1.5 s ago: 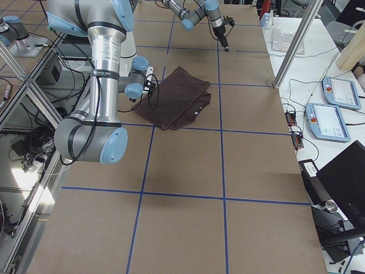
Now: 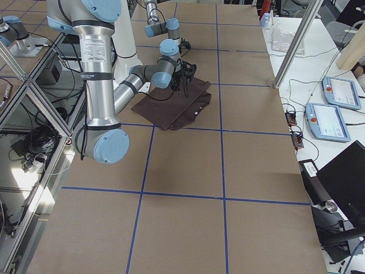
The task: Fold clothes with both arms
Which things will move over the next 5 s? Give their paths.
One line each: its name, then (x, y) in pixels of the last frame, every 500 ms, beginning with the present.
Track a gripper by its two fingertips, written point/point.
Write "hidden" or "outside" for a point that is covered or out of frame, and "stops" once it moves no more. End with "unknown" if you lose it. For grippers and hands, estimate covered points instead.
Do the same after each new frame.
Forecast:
dark brown shirt: (173, 99) (185, 93) (197, 87) (207, 82) (209, 82) (211, 82) stops
robot's left gripper: (177, 70)/(179, 73) (180, 69)/(181, 69) (203, 63)/(203, 63) (231, 62)/(231, 62) (240, 63)/(241, 65) (240, 56)/(243, 62) (230, 46)/(231, 51) (225, 41)/(225, 46) stops
robot's right gripper: (184, 77)/(178, 90) (184, 77)/(179, 90) (185, 77)/(179, 90) (186, 77)/(180, 90) (189, 79)/(183, 91) (192, 80)/(187, 91) (193, 80)/(190, 90) (185, 78)/(184, 86) (182, 82)/(181, 89) (181, 85)/(181, 92) (182, 87)/(182, 93)

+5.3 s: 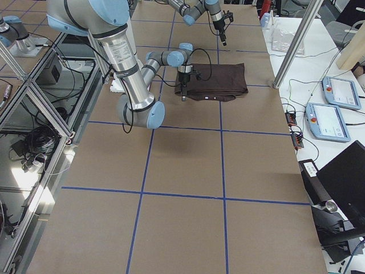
robot's left gripper: (224, 41)/(224, 46) (224, 41)/(224, 46) (224, 41)/(224, 46) (224, 41)/(224, 46) (224, 41)/(224, 47) (224, 41)/(224, 47) (224, 41)/(224, 47) (209, 48)/(211, 52) (182, 59)/(186, 63) (177, 62)/(181, 66) (177, 63)/(180, 66)
robot's right gripper: (182, 95)/(183, 101) (191, 92)/(193, 98) (204, 84)/(206, 92) (208, 84)/(210, 91) (206, 88)/(208, 94) (206, 91)/(208, 98) (209, 94)/(211, 101) (208, 84)/(209, 93) (205, 81)/(205, 92) stops

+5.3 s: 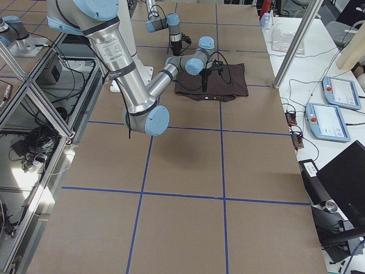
dark brown shirt: (212, 82) (212, 82) (212, 82) (212, 81) (212, 81) (212, 81) (212, 81) (212, 81) (211, 81) (208, 80) (198, 80)
robot's left gripper: (177, 63)/(180, 67) (178, 65)/(179, 66) (178, 64)/(178, 64) (178, 63)/(178, 63) (178, 63)/(178, 63) (178, 63)/(178, 63) (178, 63)/(178, 63) (179, 63)/(179, 63) (179, 63)/(179, 63) (172, 59)/(172, 59) (161, 56)/(161, 56)
robot's right gripper: (204, 81)/(204, 91) (204, 80)/(204, 91) (203, 81)/(201, 91) (194, 83)/(188, 92) (186, 88)/(179, 95) (185, 88)/(178, 96) (184, 90)/(178, 96) (183, 92)/(181, 94) (183, 90)/(183, 90) (179, 85)/(179, 85) (169, 80)/(169, 80)

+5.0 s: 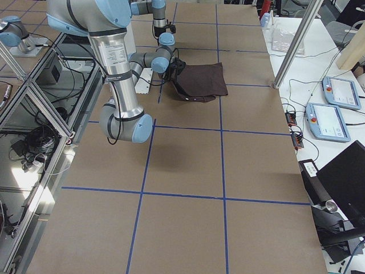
dark brown shirt: (197, 80) (201, 79) (204, 79) (207, 78) (209, 79) (212, 81) stops
robot's left gripper: (161, 56)/(161, 56) (174, 52)/(174, 52) (190, 52)/(191, 52) (201, 55)/(201, 55) (212, 55)/(212, 55) (234, 54)/(235, 55) (241, 45)/(245, 50) (235, 29)/(236, 34) (228, 1)/(225, 8) outside outside
robot's right gripper: (169, 80)/(169, 80) (185, 77)/(185, 77) (202, 78)/(202, 78) (210, 78)/(210, 78) (217, 80)/(216, 80) (236, 81)/(233, 86) (245, 81)/(241, 90) (252, 101)/(251, 113) (244, 140)/(246, 156) (214, 169)/(216, 188) (204, 170)/(205, 190)

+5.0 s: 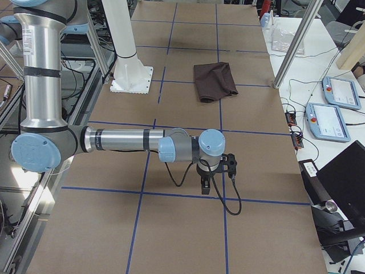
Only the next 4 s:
robot's right gripper: (204, 170)/(204, 190) (203, 172)/(203, 193) (200, 175)/(201, 196) (205, 166)/(203, 187) (205, 166)/(202, 187) (204, 166)/(202, 187) (204, 167)/(201, 188) (203, 168)/(201, 189) (202, 175)/(200, 196)

